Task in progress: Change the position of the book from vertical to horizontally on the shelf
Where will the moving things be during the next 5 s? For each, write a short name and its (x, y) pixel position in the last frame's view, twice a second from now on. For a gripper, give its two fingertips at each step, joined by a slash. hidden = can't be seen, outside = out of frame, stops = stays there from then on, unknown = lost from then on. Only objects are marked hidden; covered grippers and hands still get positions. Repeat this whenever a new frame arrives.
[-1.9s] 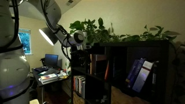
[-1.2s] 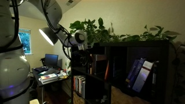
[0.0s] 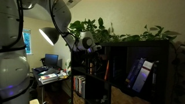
black robot gripper: (105, 63)/(98, 63) (108, 64)/(100, 64) (109, 65)/(101, 64) (110, 66)/(102, 65) (110, 67)/(102, 67) (111, 68)/(103, 68) (111, 68)/(104, 68) (110, 69)/(105, 68) (108, 69)/(107, 69) (109, 70)/(108, 70) (109, 70)/(108, 70)

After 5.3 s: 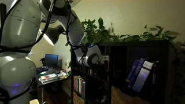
thin orange book: (109, 70) (108, 69) (107, 69) (105, 70) (104, 73) (104, 75) (104, 75) (104, 75) (104, 75) (103, 76) (102, 76)
black robot gripper: (109, 70)/(108, 70) (108, 69)/(108, 69) (105, 66)/(104, 66) (105, 65)/(102, 64) (107, 65)/(100, 65) (108, 67)/(100, 66) (108, 69)/(100, 68) (108, 72)/(101, 71) (108, 74)/(100, 73) (107, 74)/(99, 73) (106, 75)/(98, 73)

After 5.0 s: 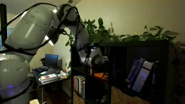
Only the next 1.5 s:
black robot gripper: (106, 75)/(98, 73) (107, 73)/(99, 71) (108, 70)/(100, 69) (108, 71)/(100, 70)

